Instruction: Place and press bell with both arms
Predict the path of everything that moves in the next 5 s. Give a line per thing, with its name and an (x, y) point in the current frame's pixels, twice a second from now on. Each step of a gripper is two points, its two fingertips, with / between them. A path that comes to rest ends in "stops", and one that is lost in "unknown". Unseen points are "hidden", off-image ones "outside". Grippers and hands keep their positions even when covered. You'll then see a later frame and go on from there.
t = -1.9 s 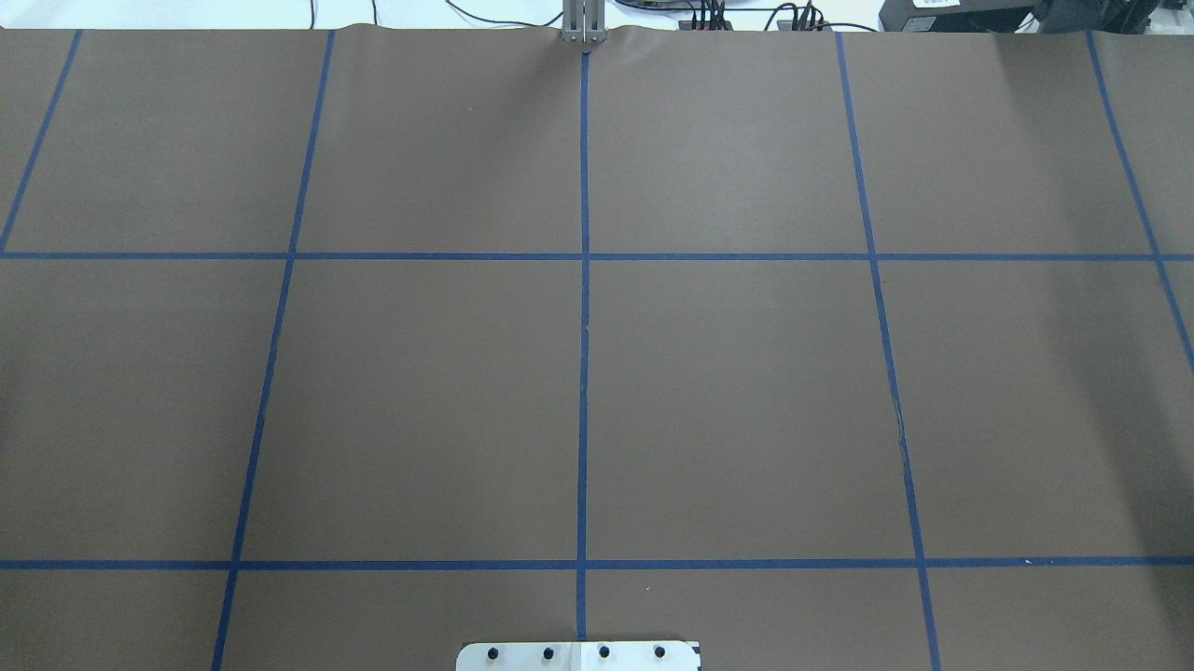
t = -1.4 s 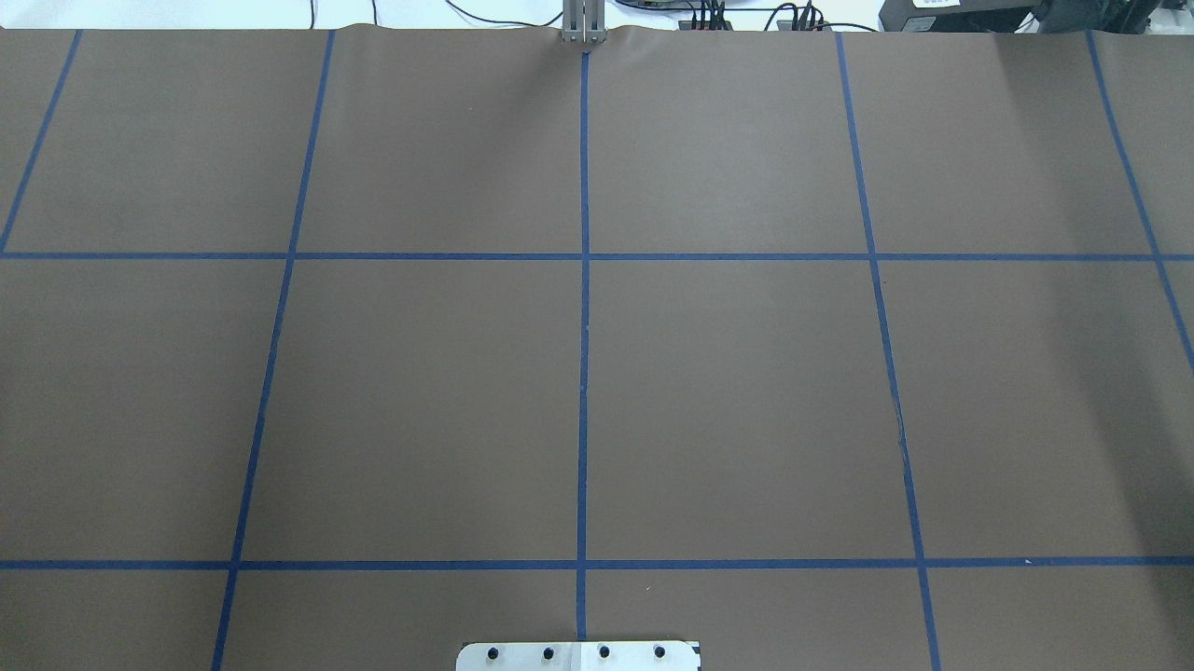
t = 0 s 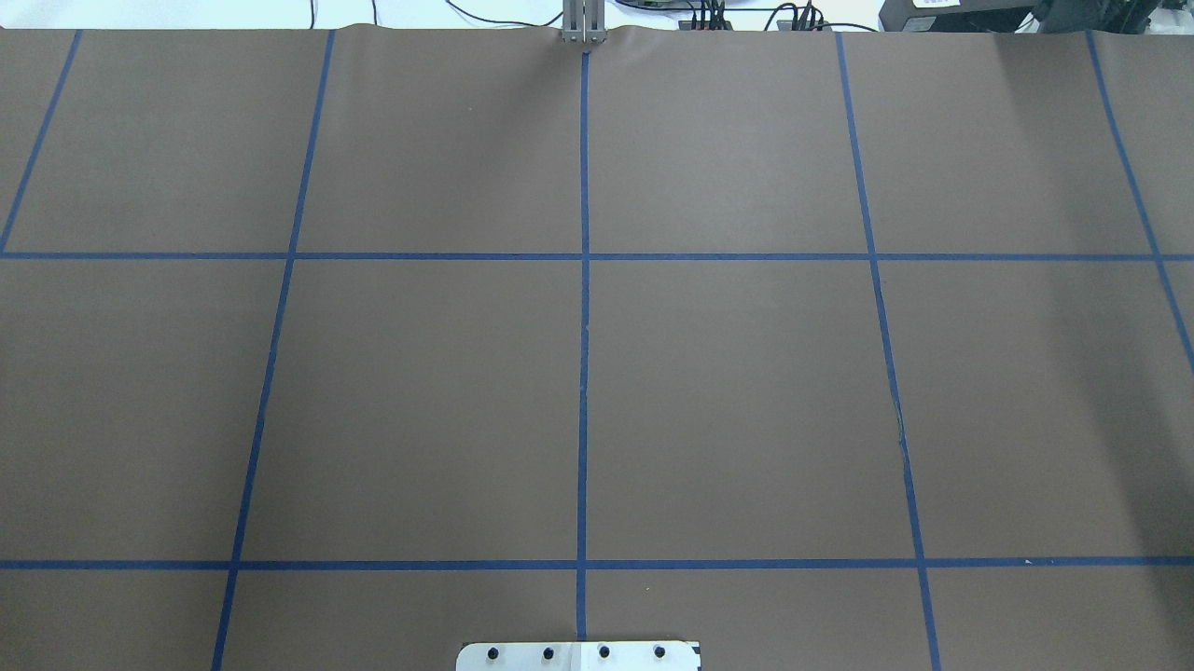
small blue bell: hidden hidden hidden hidden hidden (209, 330) (377, 327) (539, 332) (575, 340) stops
robot's left gripper: outside outside outside outside outside (108, 327)/(158, 331) (366, 331)/(417, 331) (520, 334)/(570, 335) (555, 344)/(602, 347) stops

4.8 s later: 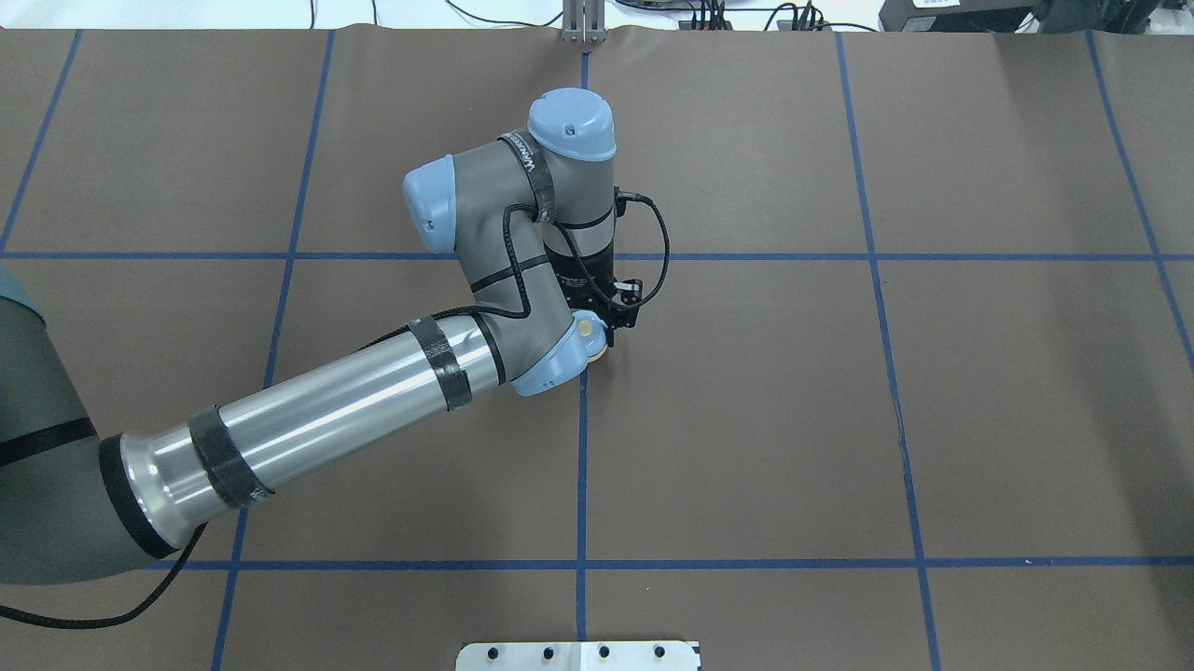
robot's left gripper: (559, 338)/(606, 342) (555, 336)/(615, 341) (503, 322)/(573, 323) (316, 354)/(387, 357) (199, 344)/(271, 351) (139, 348)/(212, 356) (107, 354)/(181, 364) stops
robot's right gripper: outside outside outside (1032, 286)/(1069, 289) (824, 325)/(833, 326) (672, 358)/(679, 358) (607, 358)/(607, 358) (589, 353)/(589, 353) (584, 346)/(584, 346) stops

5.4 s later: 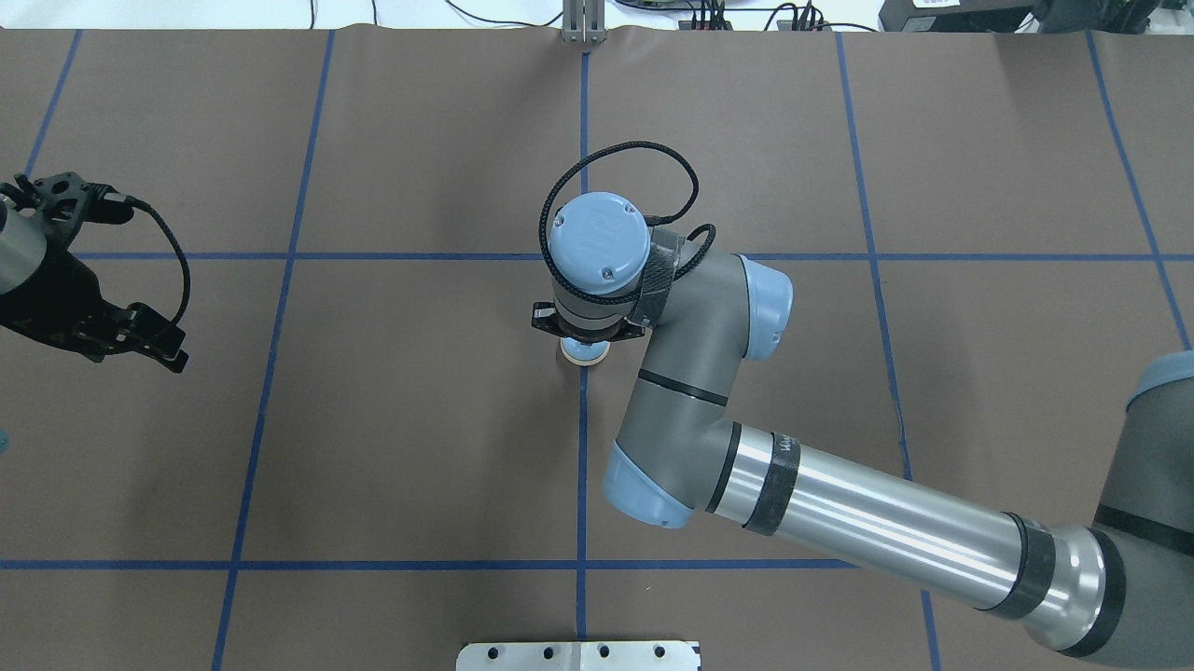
robot's left gripper: (105, 355)/(179, 365) (106, 355)/(180, 365) (107, 354)/(181, 364) (104, 354)/(178, 363) (56, 339)/(129, 352) outside outside outside outside outside outside
robot's right gripper: (584, 339)/(584, 339) (583, 340)/(584, 340) (578, 320)/(579, 320) (706, 293)/(707, 293) (938, 278)/(942, 278) (1174, 271)/outside outside outside outside outside outside

